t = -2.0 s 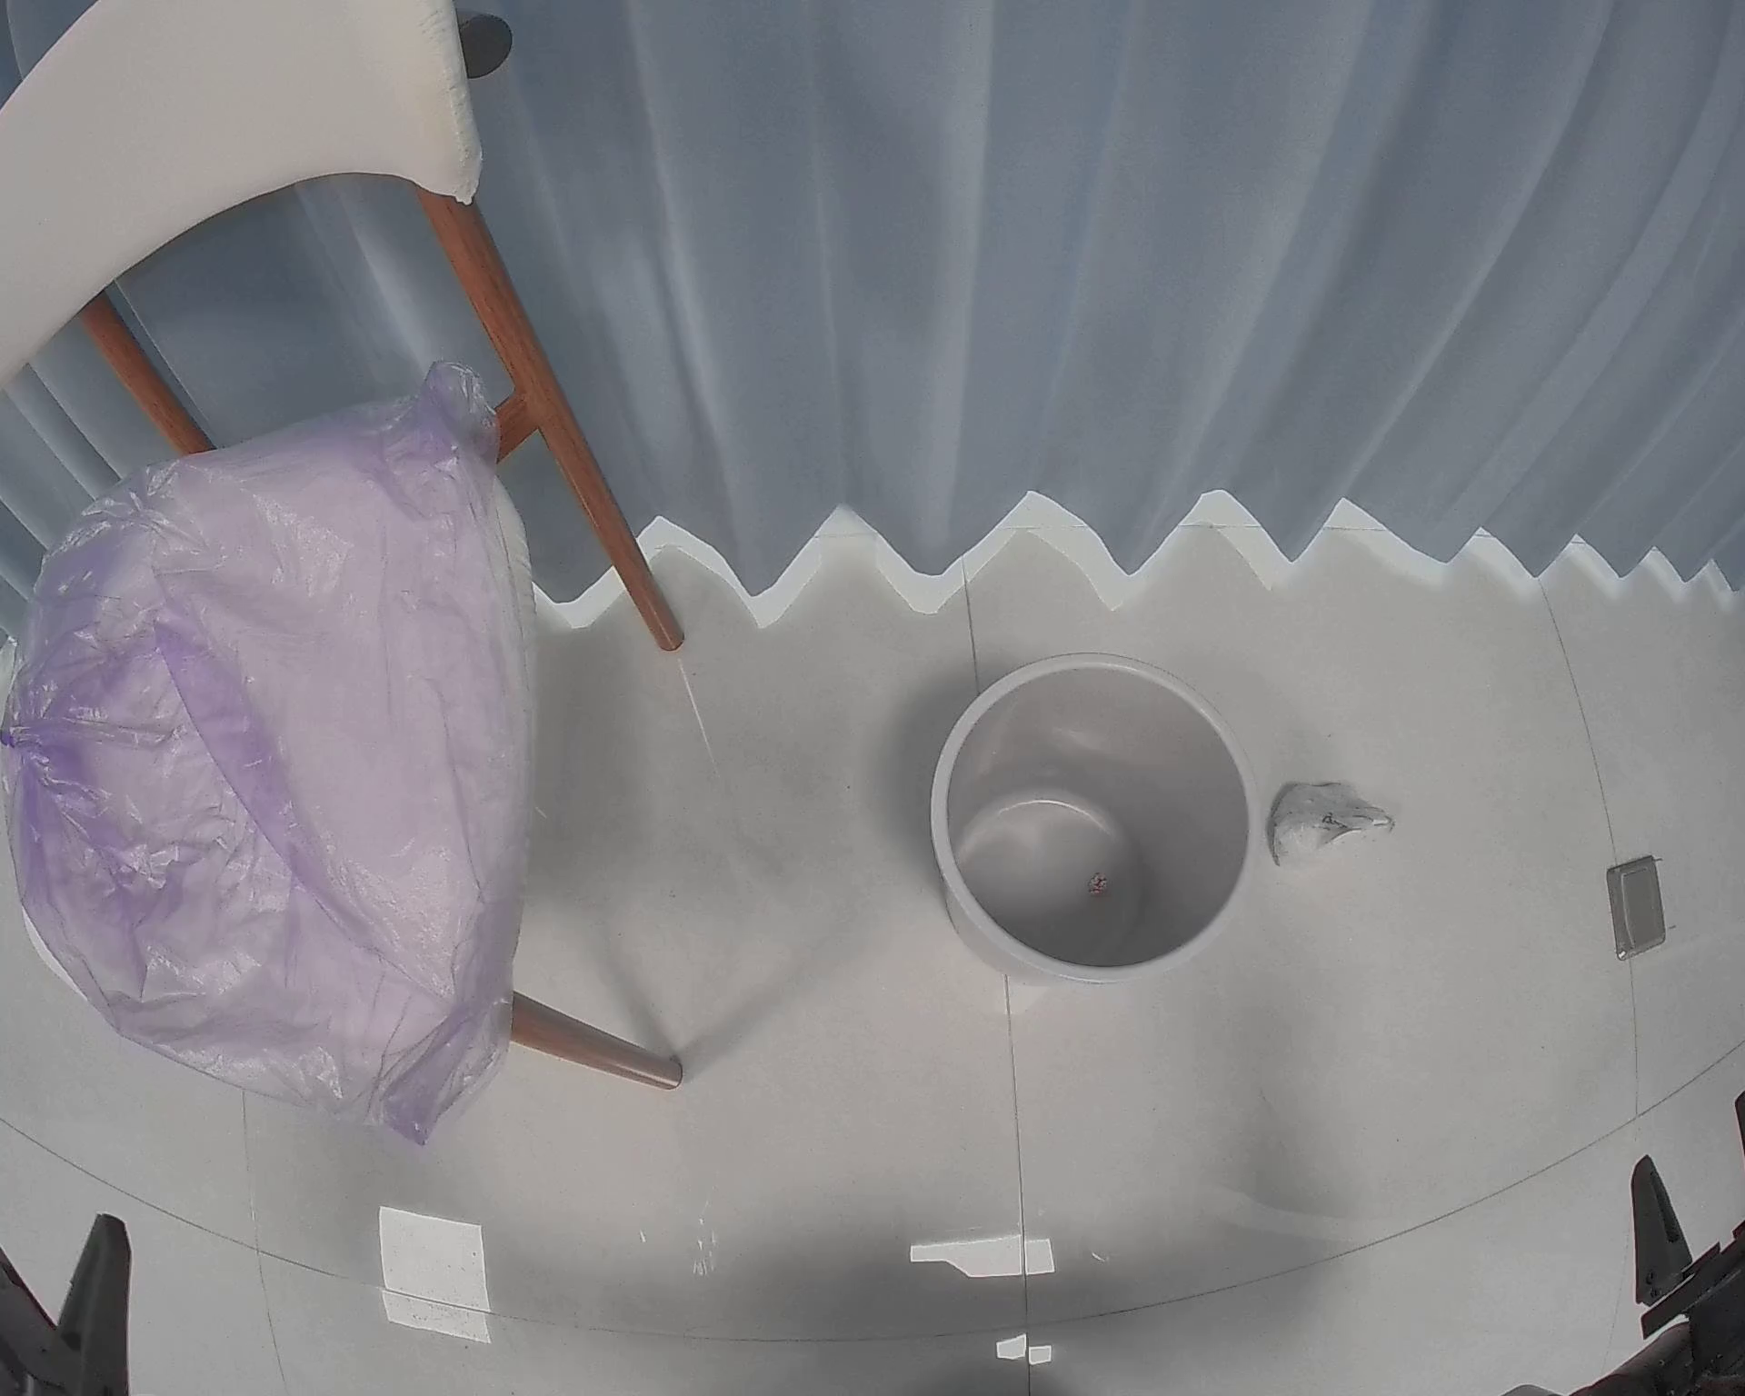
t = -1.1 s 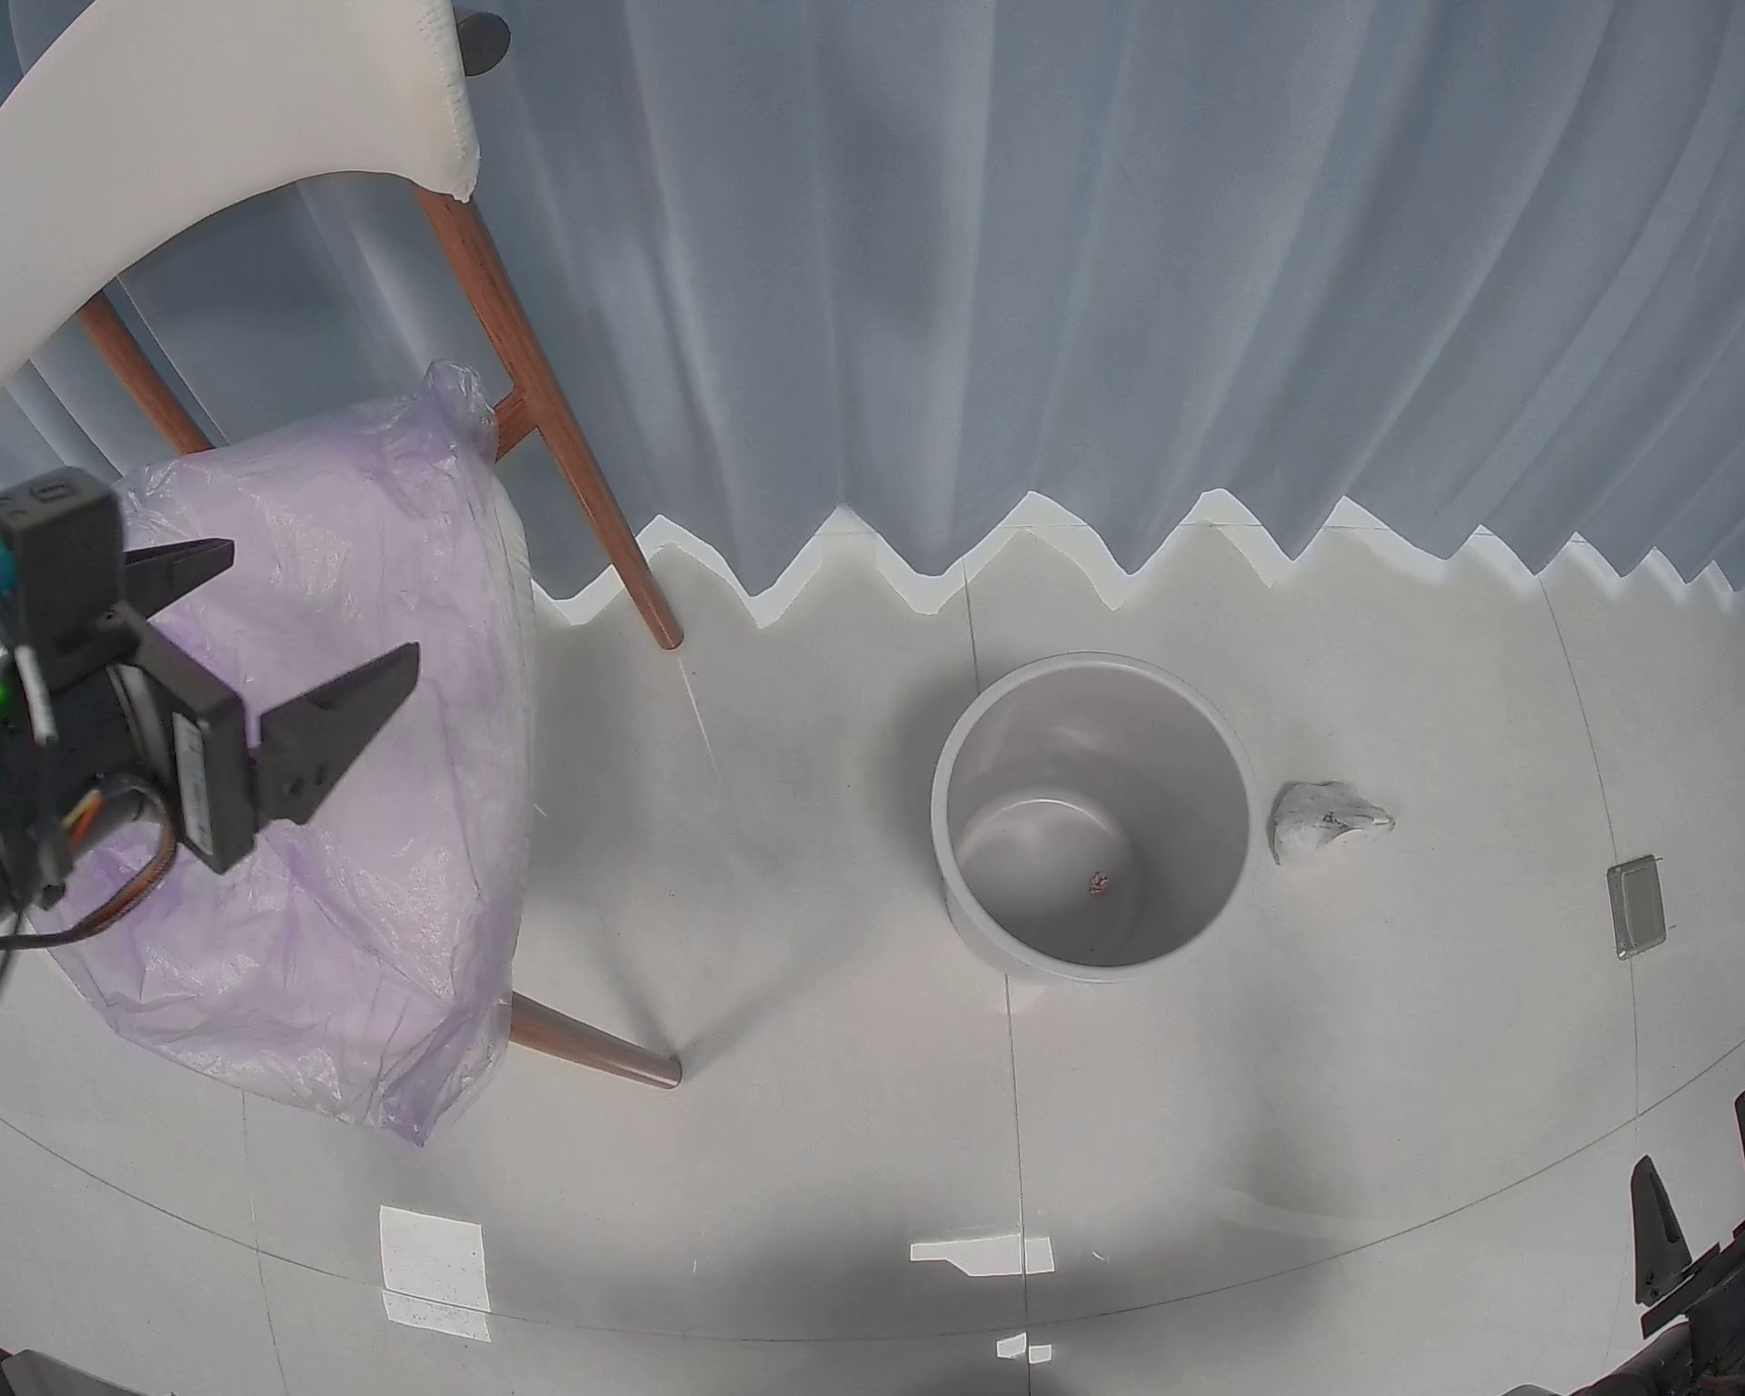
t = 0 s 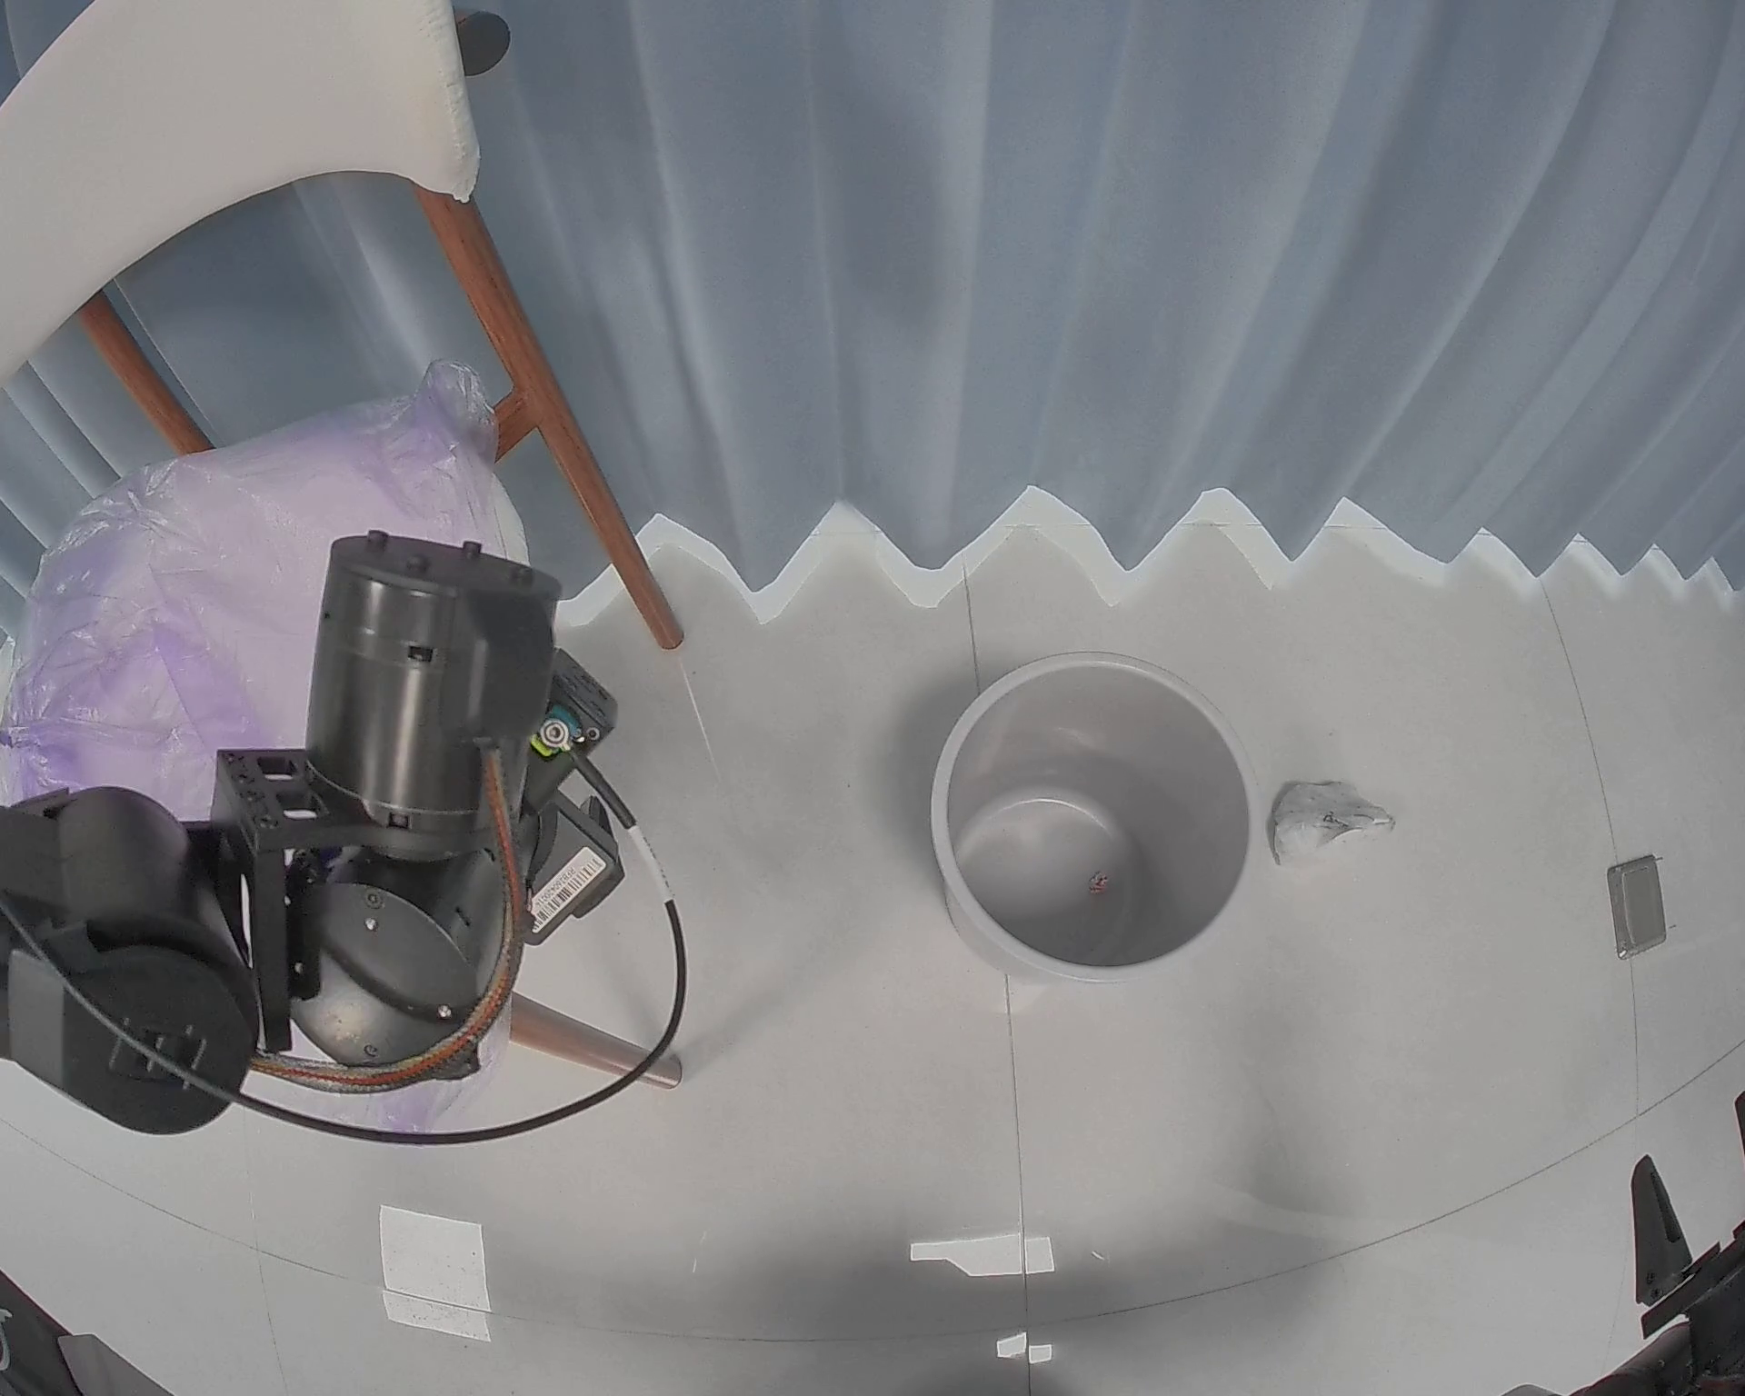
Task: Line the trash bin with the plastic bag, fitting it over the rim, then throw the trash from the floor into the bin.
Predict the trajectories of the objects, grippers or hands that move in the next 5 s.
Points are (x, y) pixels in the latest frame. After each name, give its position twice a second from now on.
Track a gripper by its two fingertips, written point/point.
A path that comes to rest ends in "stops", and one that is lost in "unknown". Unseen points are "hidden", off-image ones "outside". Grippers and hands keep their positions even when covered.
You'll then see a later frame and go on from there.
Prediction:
purple plastic bag: (284, 758) (281, 759) (278, 757) (287, 744) (337, 777) (436, 790) (496, 804) (605, 810) (575, 742) (716, 792) (917, 845)
gray trash bin: (1091, 818) (1091, 818) (1091, 818) (1091, 818) (1091, 818) (1091, 818) (1091, 818) (1082, 818) (960, 821) (940, 873) (933, 894)
robot's left gripper: (435, 665)/(585, 809) (411, 630)/(552, 761) (455, 710)/(465, 718) (462, 601)/(472, 607) (522, 587)/(533, 594) (467, 524)/(474, 522) (366, 463)/(358, 454) (696, 327)/(697, 316) (668, 283)/(669, 273) (652, 262)/(651, 251) (1126, 716)/(1141, 721)

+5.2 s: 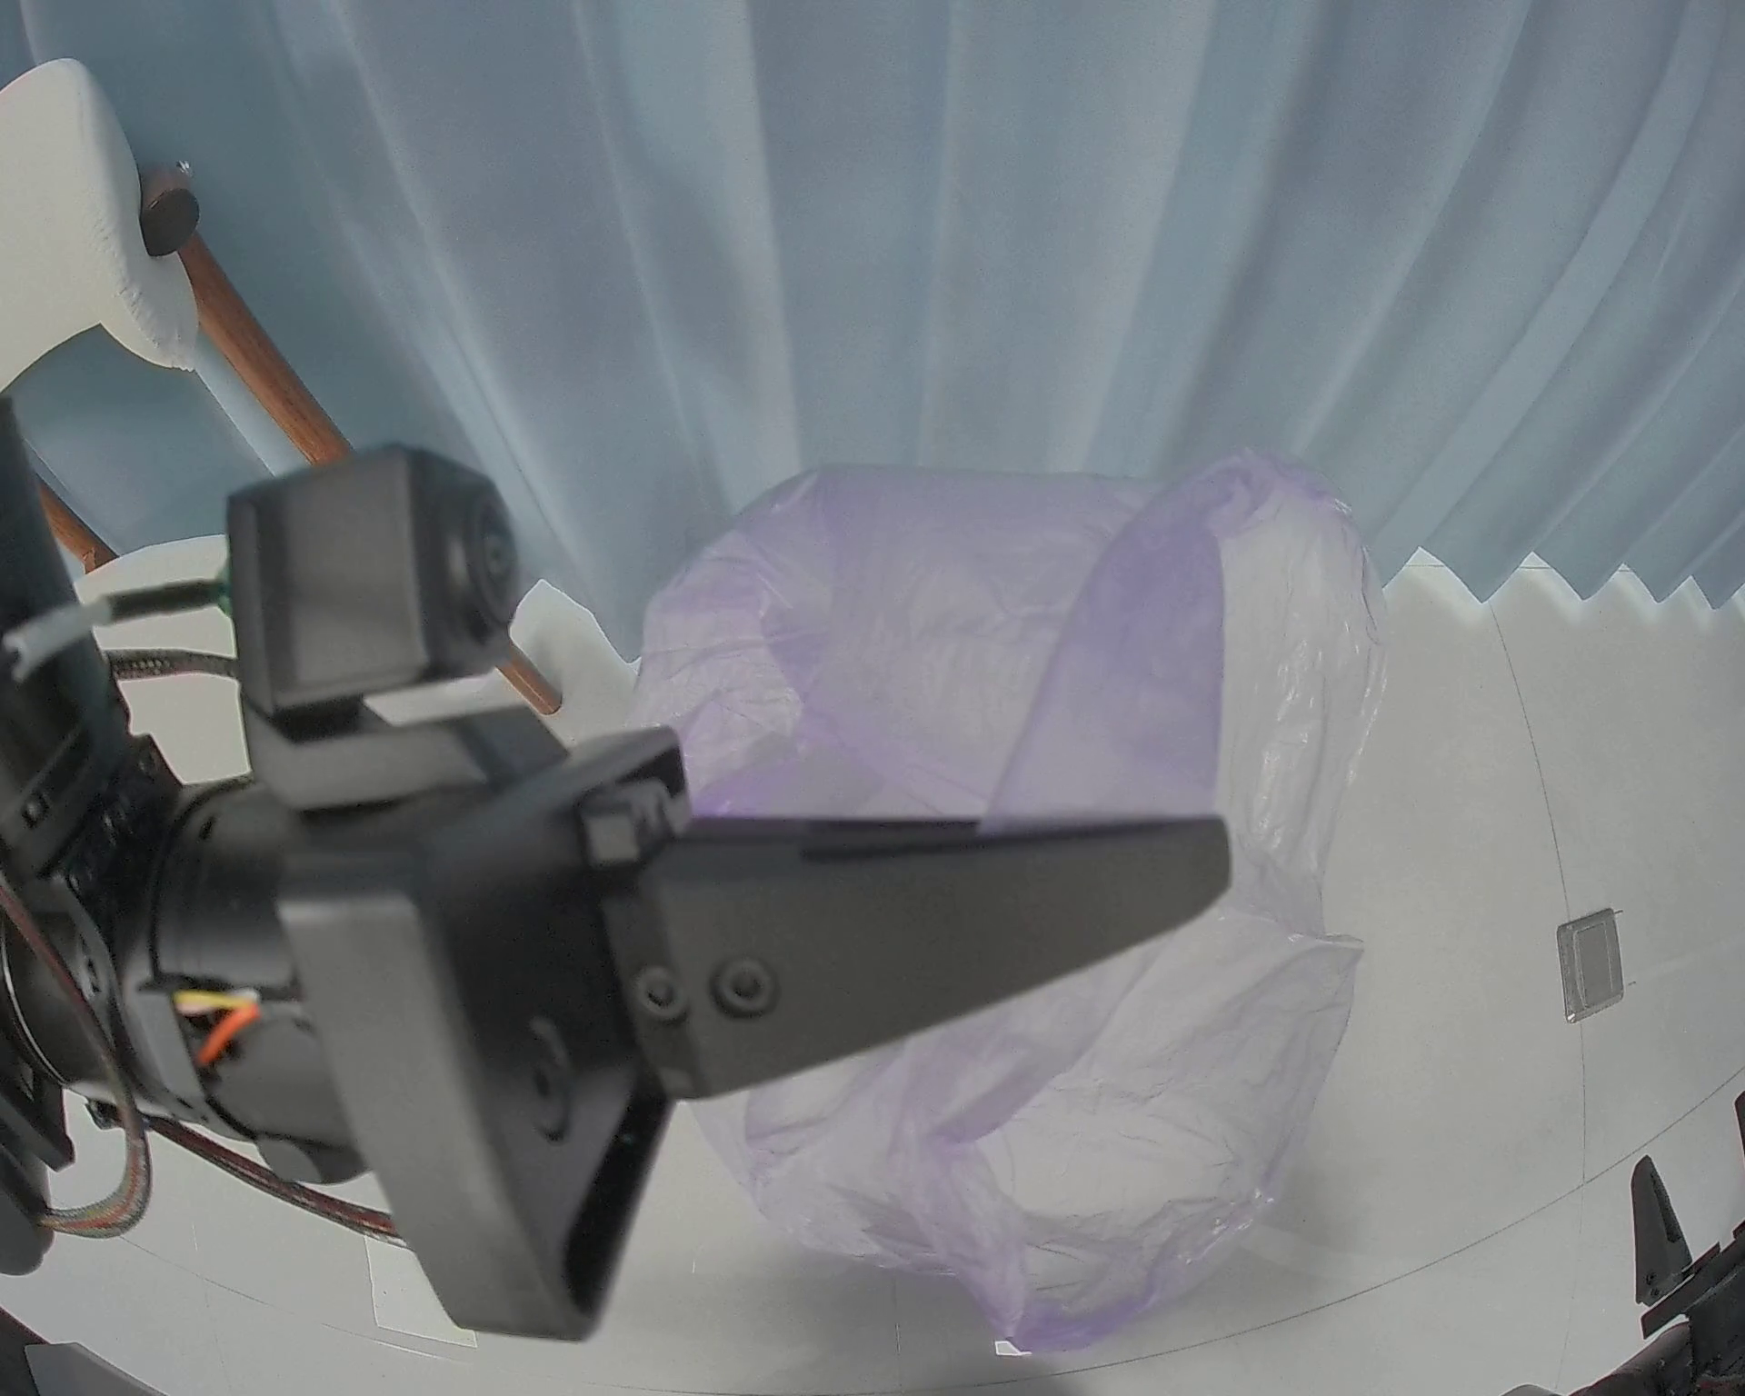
purple plastic bag: (1014, 867) (1145, 954) (1096, 1020) (1025, 961) (954, 903) (915, 892) (926, 928) (912, 898) (880, 845) (860, 804) (862, 780)
robot's left gripper: (1203, 853)/(1219, 863) (1220, 766)/(1232, 772) (886, 706)/(891, 710) (706, 587)/(709, 588) (654, 456)/(659, 454) (717, 540)/(724, 541) (694, 563)/(701, 564) (690, 498)/(697, 499) (628, 382)/(635, 379) (592, 325)/(597, 321) (587, 315)/(593, 312)
robot's right gripper: (1645, 1165)/(1738, 1107) (1645, 1165)/(1738, 1107) (1645, 1165)/(1738, 1107) (1645, 1165)/(1738, 1107) (1645, 1165)/(1738, 1107) (1645, 1165)/(1738, 1107) (1645, 1165)/(1738, 1107) outside (1607, 907)/(1669, 904) (1331, 1040)/(1426, 1027) (1078, 1175)/(1084, 1174)

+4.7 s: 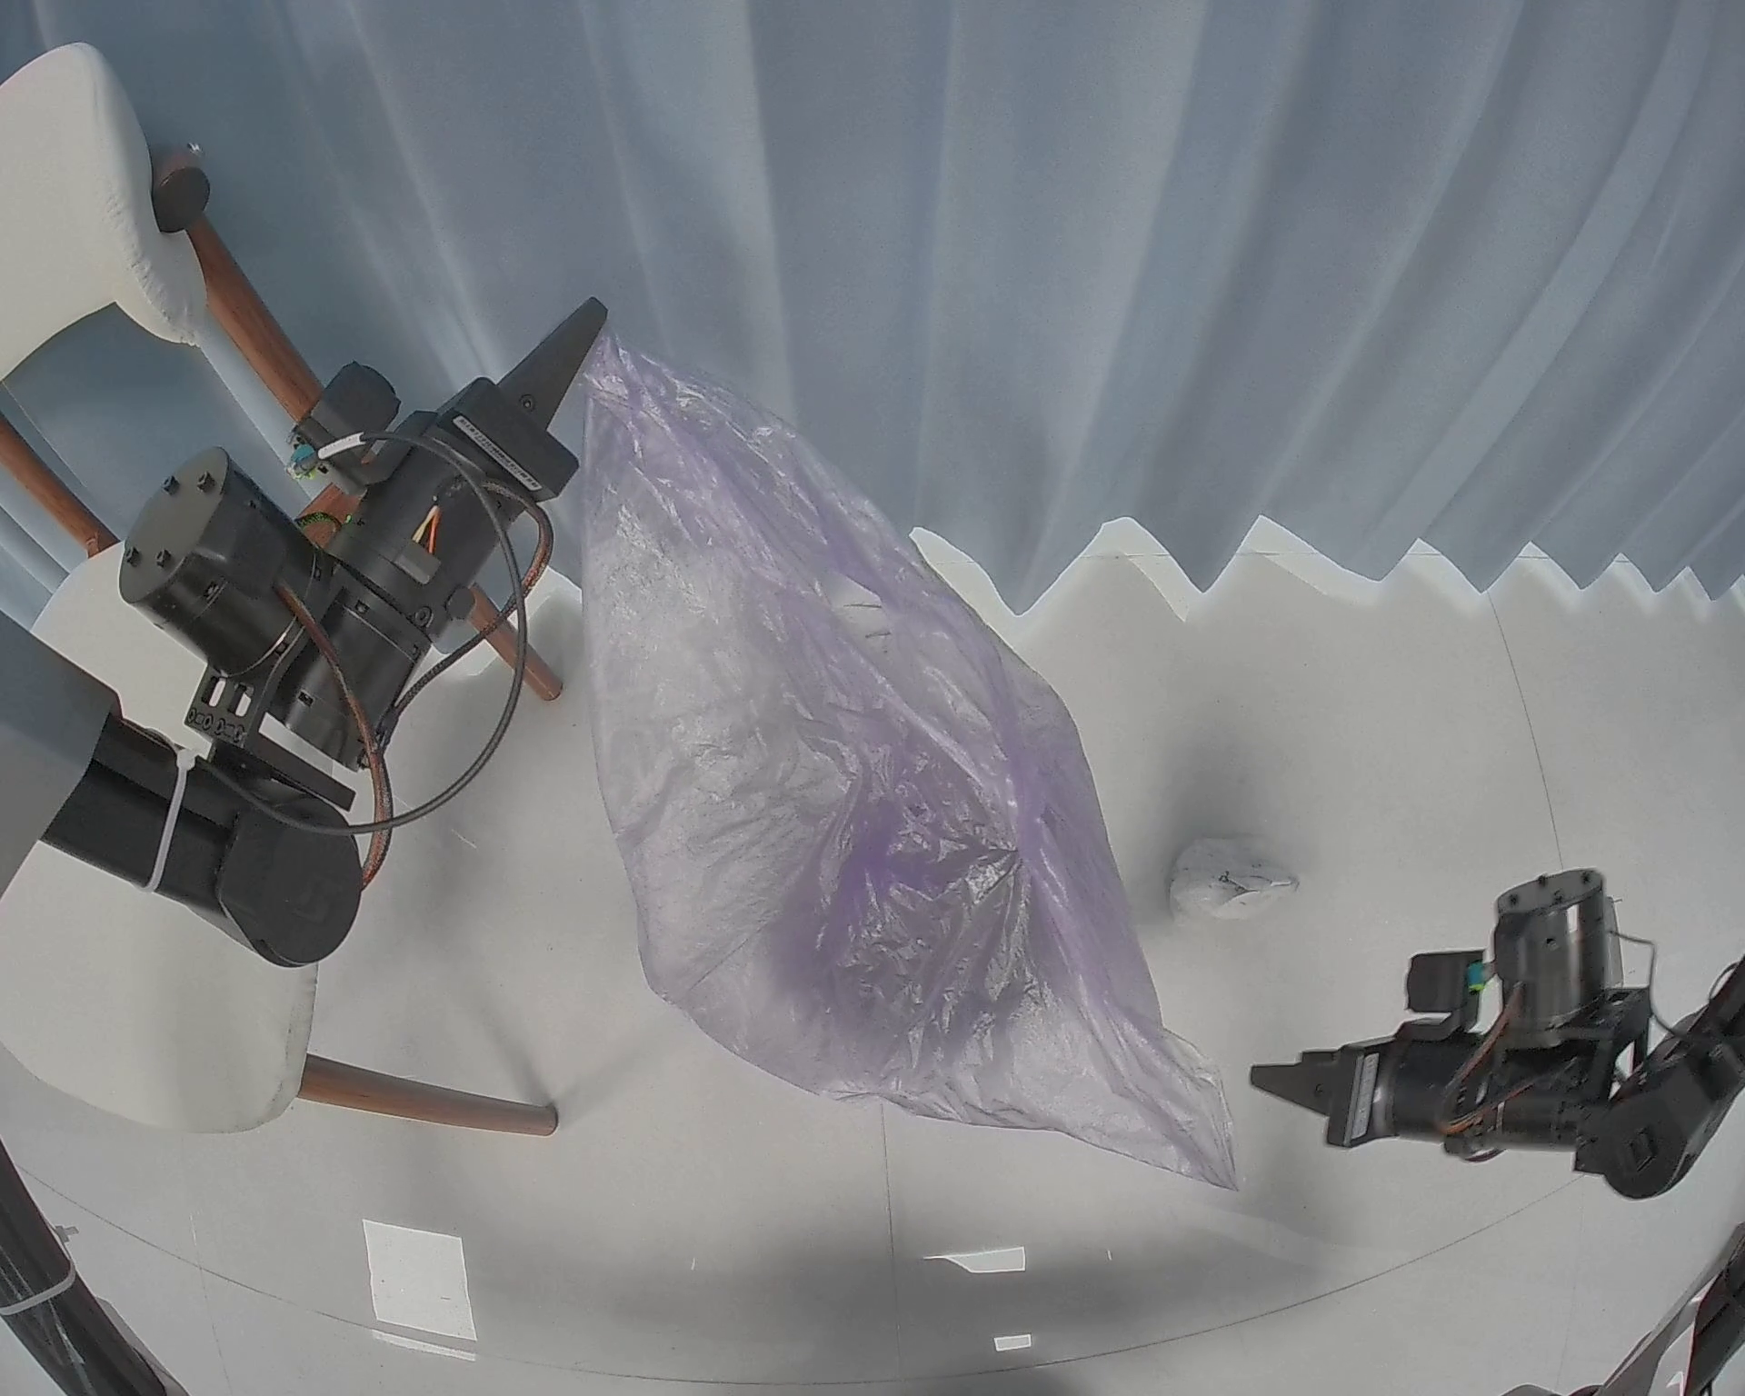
purple plastic bag: (856, 793) (865, 771) (893, 742) (975, 699) (974, 707) (991, 723) (1009, 739) (1012, 757) (959, 777) (943, 806) (952, 840)
robot's left gripper: (587, 316)/(592, 313) (591, 319)/(597, 316) (666, 379)/(672, 375) (788, 576)/(795, 574) (767, 672)/(774, 672) (794, 666)/(801, 666) (843, 668)/(850, 668) (848, 670)/(855, 670) (830, 683)/(837, 682) (806, 774)/(813, 775) (834, 888)/(842, 891)
robot's right gripper: (1257, 1081)/(1303, 1072) (971, 1202)/(976, 1201) (965, 1002)/(970, 1005) (1105, 801)/(1110, 804) (1087, 918)/(1093, 921) (943, 1022)/(949, 1024) (854, 924)/(859, 925) (924, 867)/(930, 869) (819, 1037)/(825, 1038) (1000, 1119)/(1006, 1117) (1193, 917)/(1277, 899)

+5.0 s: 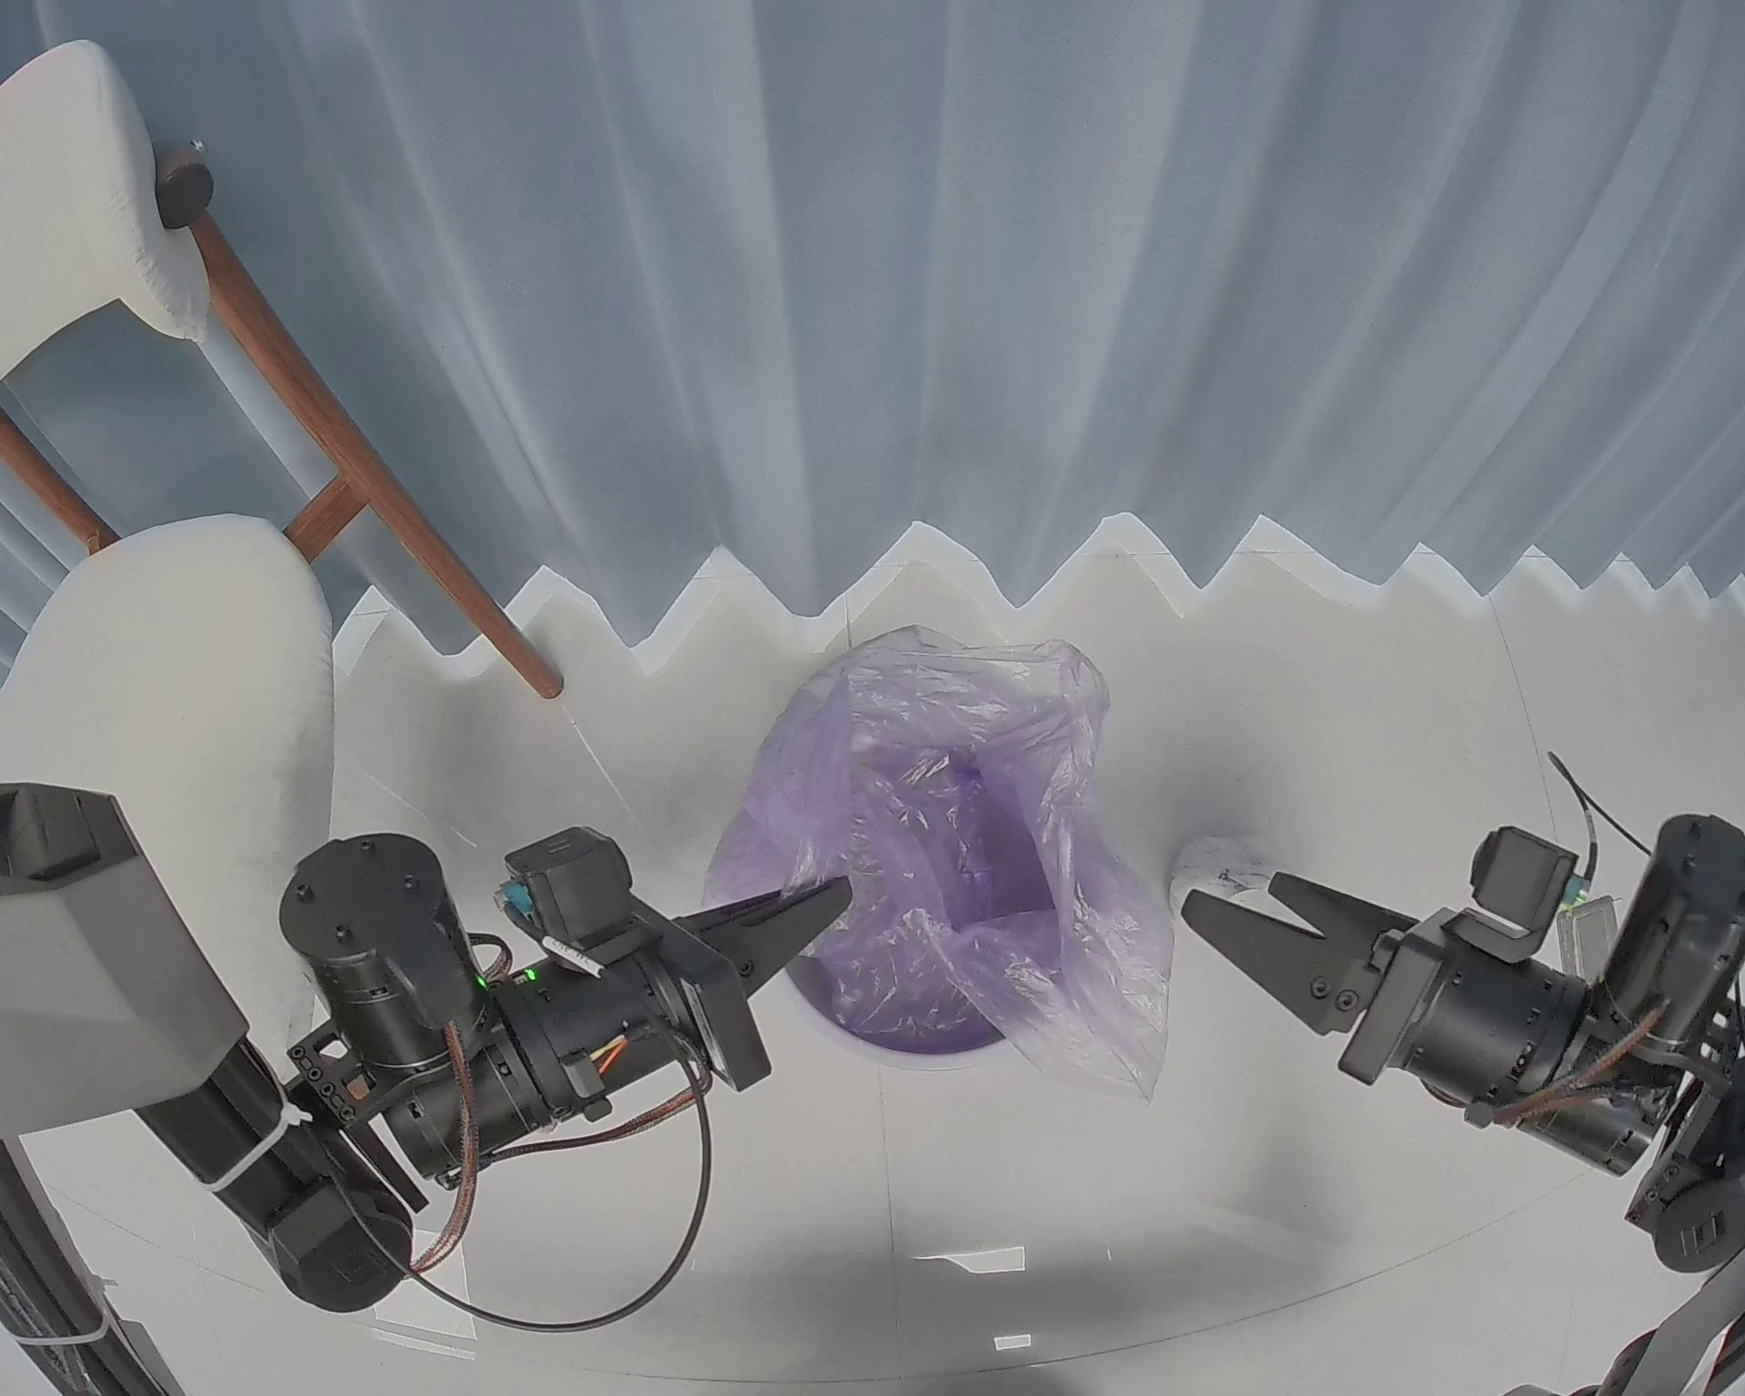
purple plastic bag: (952, 840) (962, 851) (972, 863) (945, 872) (905, 878) (904, 878) (903, 878) (903, 878) (943, 889) (952, 826) (981, 823)
robot's left gripper: (834, 888)/(842, 891) (832, 903)/(840, 906) (816, 889)/(824, 893) (810, 873)/(818, 876) (776, 899)/(784, 903) (783, 909)/(790, 912) (784, 894)/(791, 897) (780, 883)/(788, 886) (778, 787)/(786, 789) (787, 712)/(793, 711) (800, 726)/(807, 725)
robot's right gripper: (1193, 917)/(1277, 899) (1111, 873)/(1232, 839) (1211, 697)/(1217, 698) (1037, 883)/(1043, 883) (966, 912)/(973, 912) (1079, 860)/(1139, 863) (933, 1028)/(1072, 996) (949, 931)/(1022, 926) (1154, 766)/(1160, 767) (1176, 669)/(1181, 672) (1185, 674)/(1190, 676)

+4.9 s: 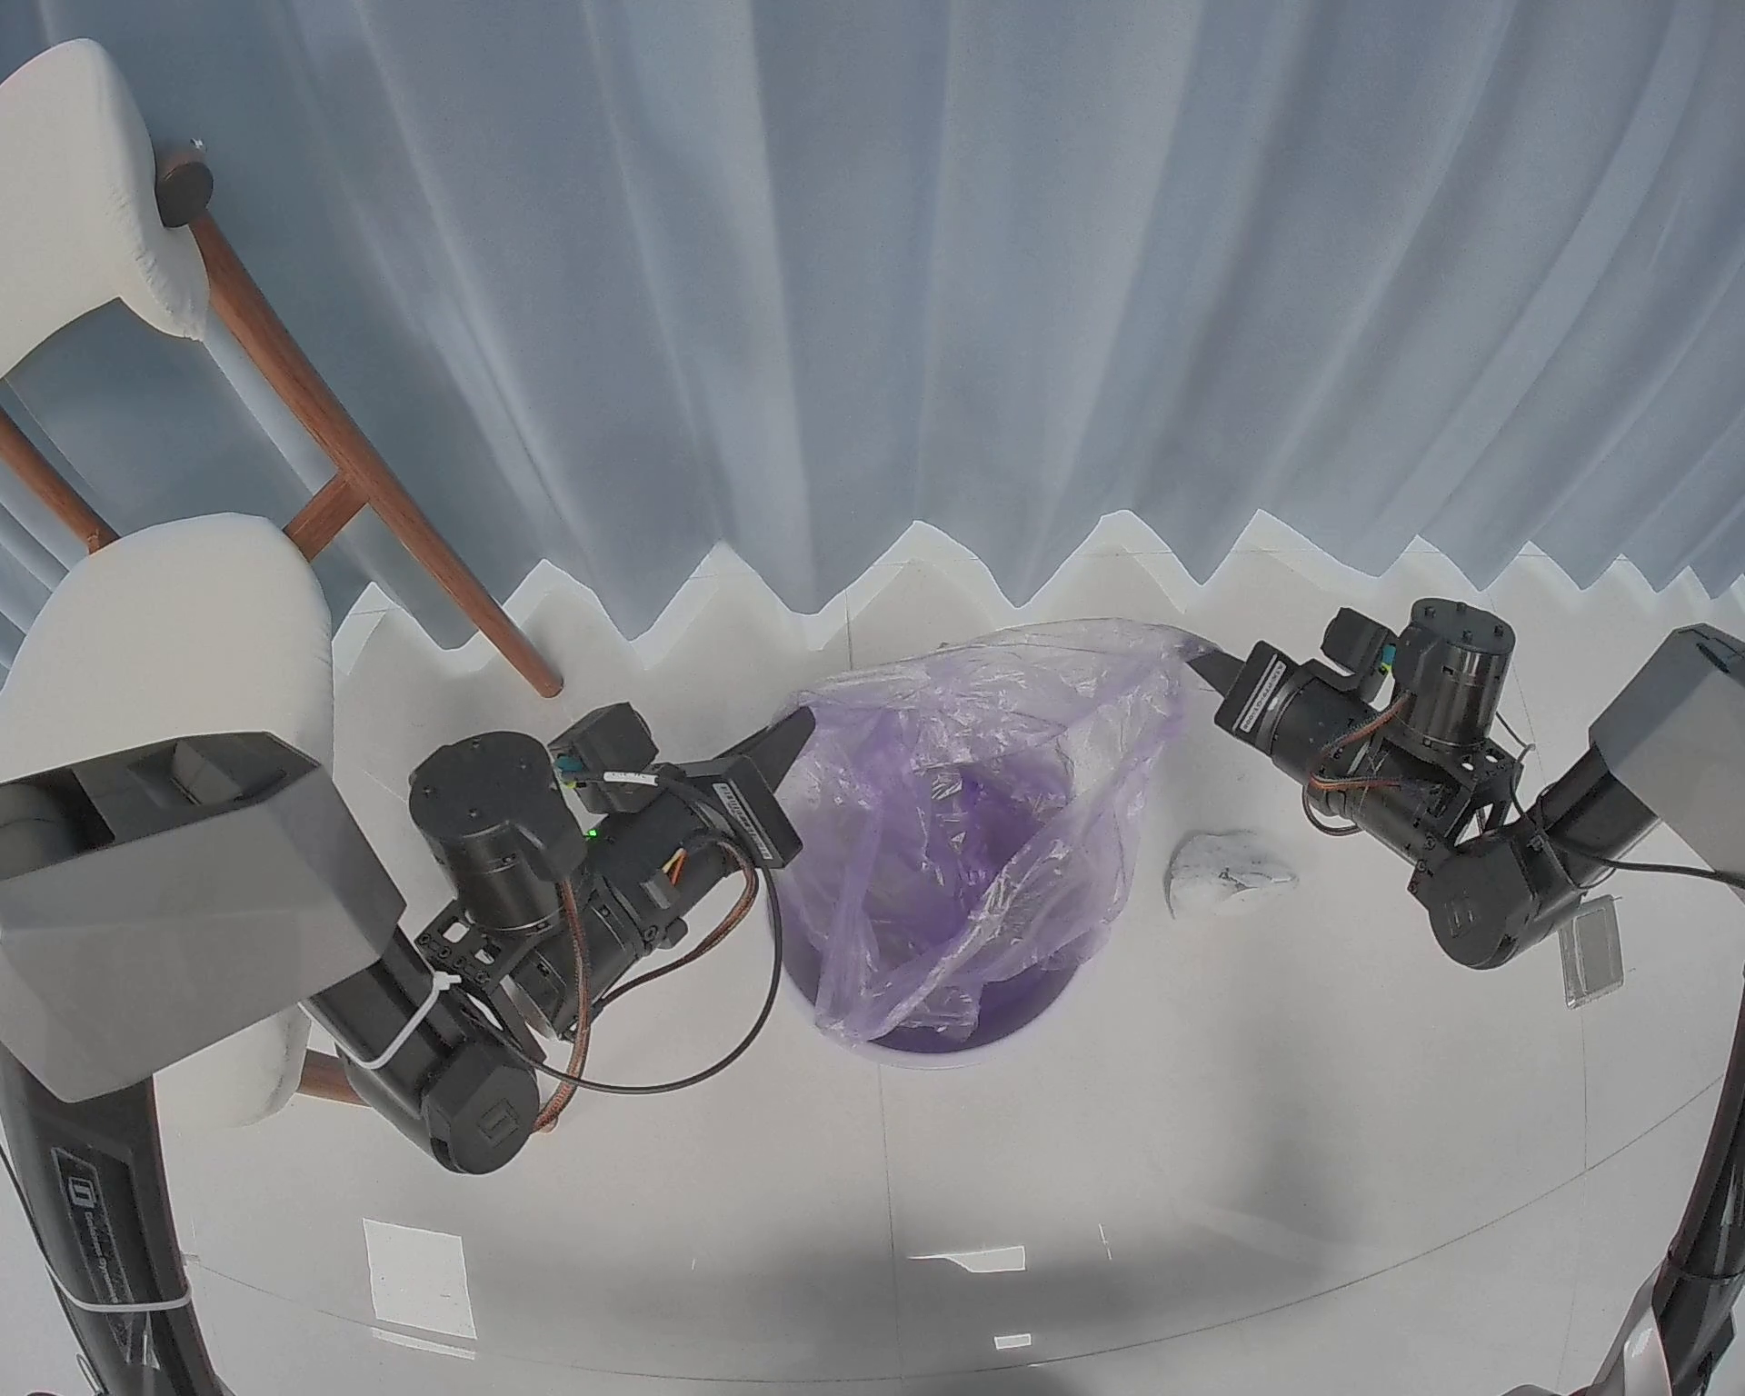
purple plastic bag: (971, 815) (1022, 856) (1042, 879) (1050, 889) (1050, 889) (1048, 889) (1043, 889) (1036, 889) (1027, 889) stops
robot's left gripper: (798, 720)/(805, 719) (931, 833)/(939, 834) (1007, 890)/(1015, 890) (995, 832)/(1003, 831) (991, 822)/(1000, 821) (989, 821)/(998, 820) (989, 820)/(998, 819) (988, 829)/(996, 828) (989, 833)/(997, 832) (992, 839)/(1000, 838) (1001, 854)/(1009, 853)
robot's right gripper: (1185, 658)/(1189, 661) (1275, 766)/(1279, 768) (1295, 776)/(1352, 782) (1365, 809)/(1396, 803) (1214, 893)/(1259, 882) (1104, 845)/(1169, 823) (1170, 890)/(1234, 869) (1104, 894)/(1173, 868) (1093, 885)/(1177, 841) (1069, 894)/(1160, 847) (1038, 896)/(1132, 850)

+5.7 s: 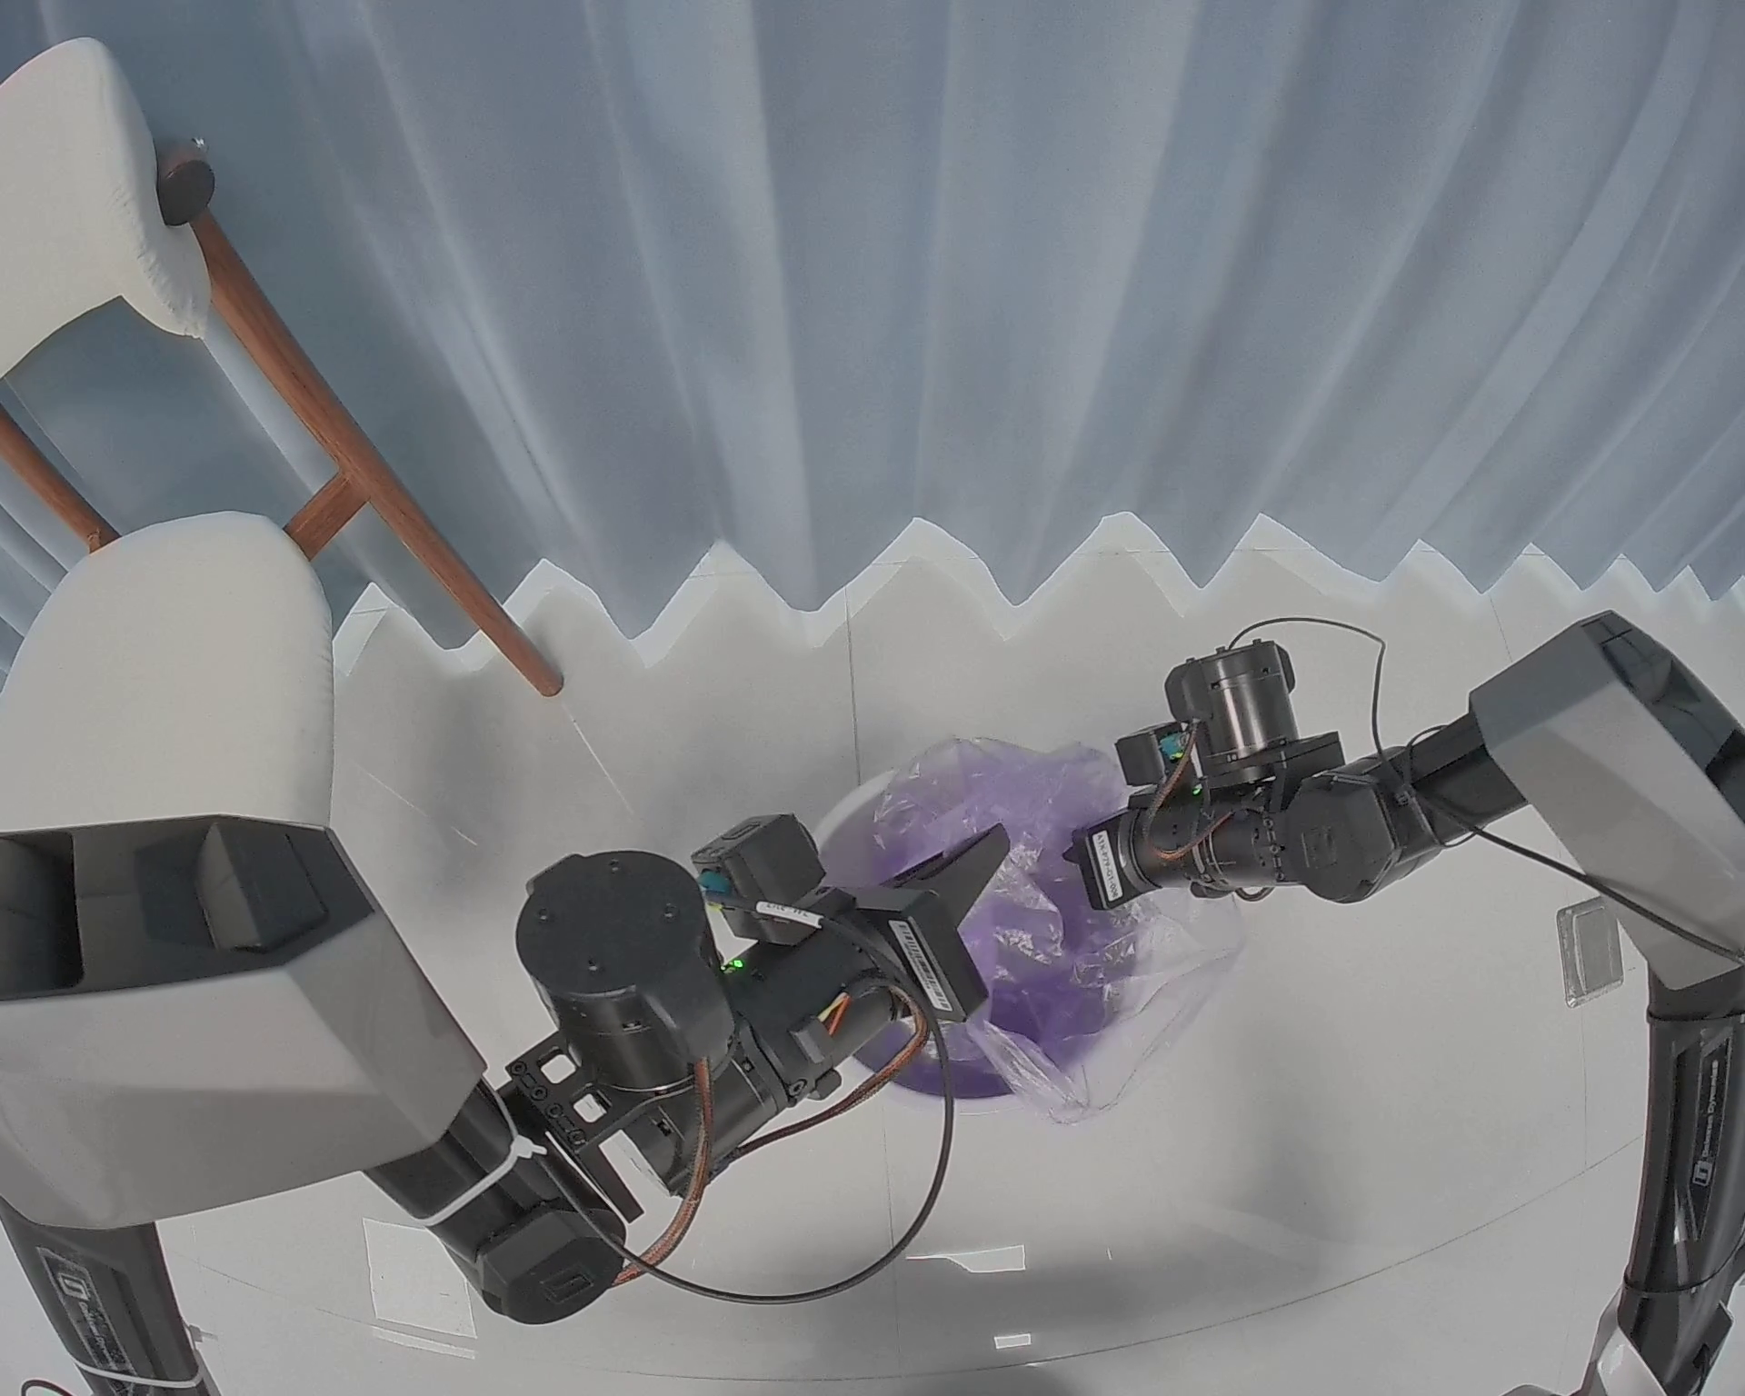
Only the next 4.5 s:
purple plastic bag: (1028, 913) (1093, 897) (1042, 976) (1050, 1025) (1036, 1096) (1039, 1091) (1088, 971) (1100, 878) (1106, 847) (1115, 812)
gray trash bin: (965, 927) (1001, 938) (965, 1069) (1001, 1178) (1014, 1265) (1022, 1213) (1074, 1072) (1059, 983) (1069, 938) (1082, 864)
robot's left gripper: (991, 838)/(1000, 838) (954, 775)/(963, 774) (875, 684)/(883, 682) (841, 735)/(850, 733) (766, 818)/(774, 816) (738, 854)/(746, 852) (741, 888)/(749, 887) (757, 916)/(765, 915) (774, 922)/(782, 921) (750, 920)/(784, 917)
robot's right gripper: (1069, 853)/(1083, 847) (1125, 845)/(1140, 837) (1112, 933)/(1127, 925) (1120, 1017)/(1136, 1005) (1123, 1107)/(1137, 1092) (1136, 1058)/(1149, 1041) (1227, 889)/(1240, 878) (1241, 804)/(1253, 798) (1256, 758)/(1268, 755) (1278, 694)/(1289, 693)

